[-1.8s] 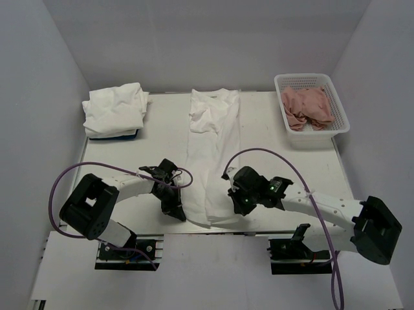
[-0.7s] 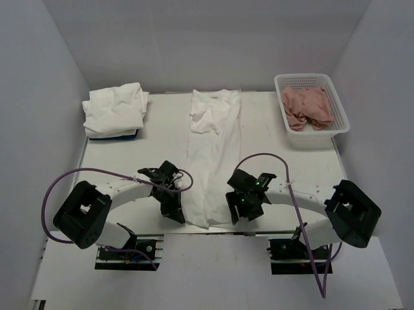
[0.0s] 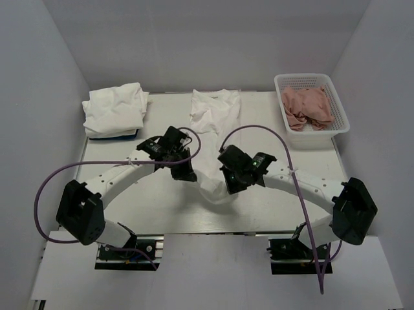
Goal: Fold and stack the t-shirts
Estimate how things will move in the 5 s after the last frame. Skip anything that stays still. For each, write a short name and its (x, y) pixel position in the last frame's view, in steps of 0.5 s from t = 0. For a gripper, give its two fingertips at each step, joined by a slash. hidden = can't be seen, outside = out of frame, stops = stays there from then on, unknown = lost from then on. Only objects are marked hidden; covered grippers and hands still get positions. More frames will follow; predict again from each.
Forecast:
white t-shirt: (214, 149) (215, 138) (214, 132) stops
robot's left gripper: (196, 180)/(196, 180) (197, 137)/(197, 137) (195, 133)/(195, 133) (188, 136)/(203, 130) (171, 148)/(189, 141) (151, 163)/(171, 154) (148, 164)/(169, 155) (162, 163)/(181, 155) (163, 167)/(182, 159) (162, 169)/(181, 162) (165, 167)/(183, 160)
robot's right gripper: (230, 191)/(230, 191) (238, 146)/(238, 146) (235, 140)/(235, 140) (229, 134)/(241, 133) (212, 146)/(229, 143) (196, 150)/(211, 146) (204, 114)/(221, 112) (212, 132)/(229, 129) (195, 148)/(210, 144) (195, 130)/(210, 127) (204, 118)/(220, 117)

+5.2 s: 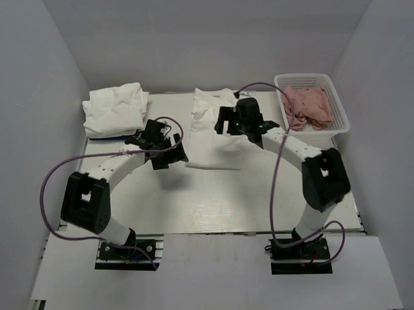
white t-shirt: (215, 130) (216, 130) (217, 130) (217, 133) (217, 155) (212, 160) (212, 152) (215, 142) (219, 131) (218, 122) (218, 121)
robot's left gripper: (169, 167)/(188, 160) (179, 167)/(193, 163) (190, 165)/(190, 165) (190, 165)/(190, 165) (181, 163)/(181, 163) (183, 149)/(183, 149) (182, 132)/(182, 132) (186, 121)/(186, 121) (196, 108)/(196, 108) (193, 105)/(198, 103) (187, 96)/(201, 88)
robot's right gripper: (216, 127)/(233, 127) (227, 165)/(244, 169) (231, 166)/(240, 168) (236, 167)/(236, 167) (241, 176)/(241, 176) (239, 172)/(239, 172) (237, 151)/(237, 151) (241, 136)/(241, 136) (245, 119)/(245, 119) (239, 102)/(248, 106) (225, 93)/(236, 95)

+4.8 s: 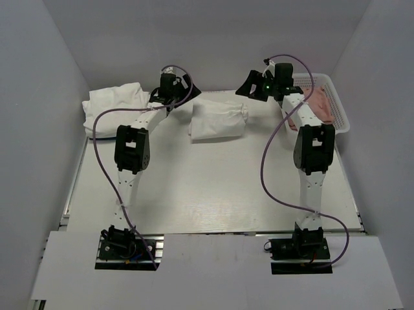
white t-shirt: (218, 121) (218, 121) (219, 121) (221, 151) (222, 166) stops
robot's left gripper: (187, 100)/(200, 92) (198, 105)/(210, 98) (204, 118)/(215, 111) (194, 149)/(207, 141) (180, 136)/(196, 131) (177, 145)/(193, 139) (186, 149)/(201, 144) (199, 154)/(212, 149) (197, 141)/(212, 136) (190, 143)/(204, 141) (199, 147)/(199, 147)
robot's right gripper: (236, 93)/(248, 96) (221, 113)/(229, 118) (226, 119)/(234, 126) (223, 156)/(235, 159) (221, 162)/(230, 161) (215, 182)/(220, 181) (215, 166)/(222, 159) (227, 181)/(235, 178) (233, 149)/(246, 143) (240, 147)/(250, 145) (240, 143)/(242, 143)

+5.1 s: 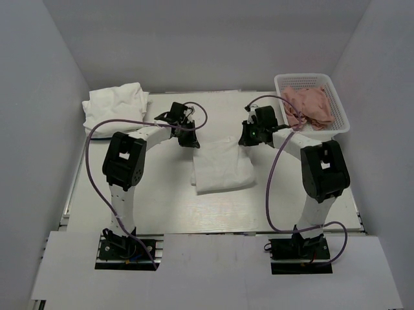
white t-shirt: (222, 166) (224, 158) (226, 151) (224, 148) (224, 148) (224, 148) (224, 148) (224, 148) (230, 149) (214, 141) (191, 128)
robot's left gripper: (199, 147)/(199, 147) (202, 132)/(202, 132) (202, 132)/(202, 132) (190, 118)/(207, 113) (212, 135)/(227, 131) (211, 135)/(225, 130) (201, 126)/(218, 123) (193, 148)/(211, 146) (204, 151)/(215, 150) (213, 145)/(213, 145) (184, 114)/(184, 115)
robot's right gripper: (240, 142)/(240, 142) (246, 133)/(246, 133) (242, 132)/(247, 132) (235, 120)/(250, 121) (230, 152)/(240, 153) (236, 156)/(241, 159) (245, 131)/(258, 126) (258, 137)/(276, 134) (260, 136)/(278, 133) (264, 133)/(283, 131) (266, 133)/(285, 131)

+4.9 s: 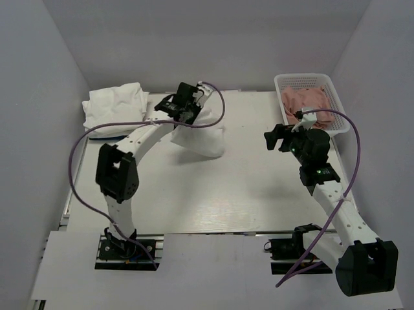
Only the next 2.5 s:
white t-shirt: (199, 134) (160, 107) (141, 101) (128, 105) (118, 110) (118, 110)
robot's left gripper: (188, 119)/(189, 119) (150, 91)/(150, 91) (126, 87)/(126, 87) (103, 92)/(104, 92) (85, 96)/(105, 97) (108, 111)/(126, 104)

